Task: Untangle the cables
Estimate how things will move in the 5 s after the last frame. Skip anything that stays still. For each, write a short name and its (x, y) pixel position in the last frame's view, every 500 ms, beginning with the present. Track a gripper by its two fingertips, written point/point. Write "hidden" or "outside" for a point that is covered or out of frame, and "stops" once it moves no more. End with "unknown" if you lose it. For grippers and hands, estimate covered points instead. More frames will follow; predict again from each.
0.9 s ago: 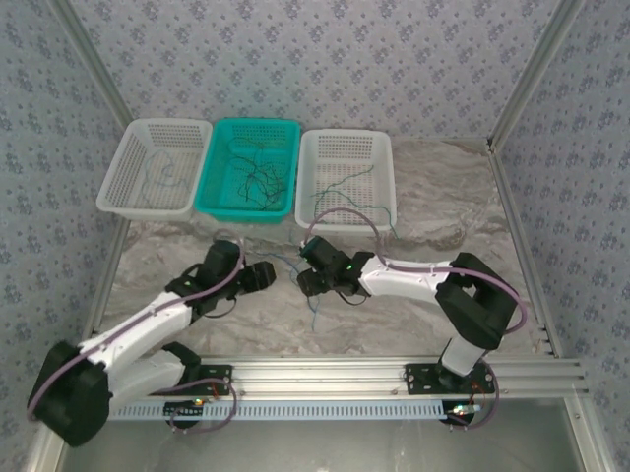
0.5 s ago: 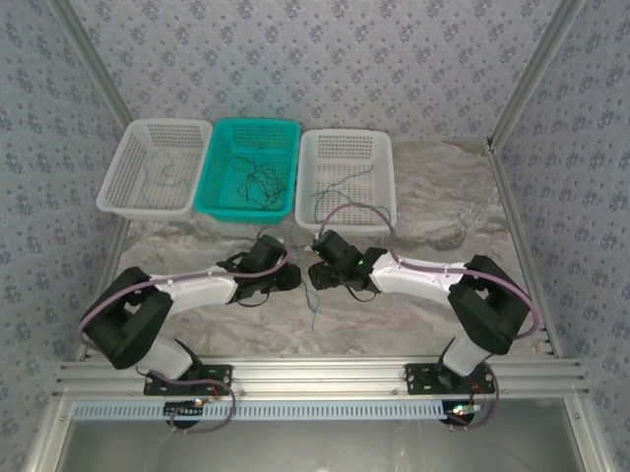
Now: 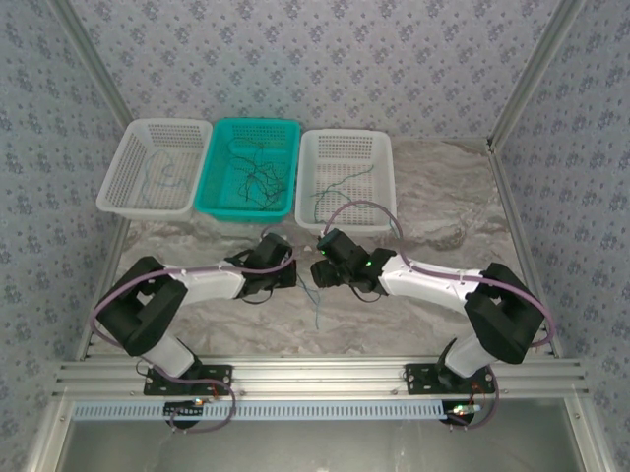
light blue cable: (312, 297) (309, 291) (226, 221) (160, 177) stops
dark blue cable: (292, 272) (292, 270) (289, 273) (289, 273) (289, 273) (289, 273) (289, 273) (289, 273) (265, 253) (223, 219) (182, 186)
robot's left gripper: (292, 274)/(293, 274) (289, 255)/(290, 255) (225, 166)/(226, 166) (142, 143)/(142, 143) (156, 150)/(171, 138) (249, 240)/(264, 230) (282, 283)/(296, 266) (274, 268)/(283, 257) (279, 267)/(279, 267) (270, 210)/(270, 210) (175, 162)/(176, 161)
robot's right gripper: (319, 271)/(338, 265) (318, 271)/(338, 265) (321, 268)/(342, 263) (326, 266)/(348, 260) (329, 265)/(352, 260) (327, 266)/(350, 261) (329, 265)/(352, 260) (333, 265)/(355, 260) (323, 274)/(344, 263) (319, 280)/(344, 265) (321, 271)/(346, 256)

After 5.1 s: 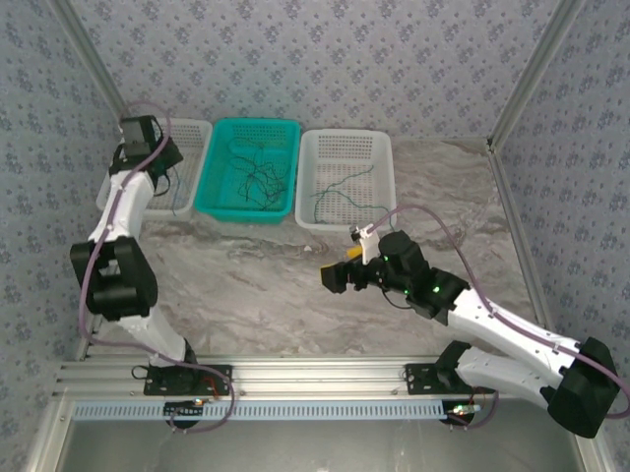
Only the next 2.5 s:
robot's left gripper: (167, 153)/(167, 153) (156, 154)/(173, 144) (219, 181)/(240, 179) (209, 234)/(247, 237) (188, 242)/(226, 241) (162, 248)/(198, 241)
robot's right gripper: (321, 268)/(347, 254) (313, 223)/(341, 204) (360, 183)/(394, 178) (439, 218)/(473, 231) (431, 225)/(465, 232) (425, 224)/(459, 228)

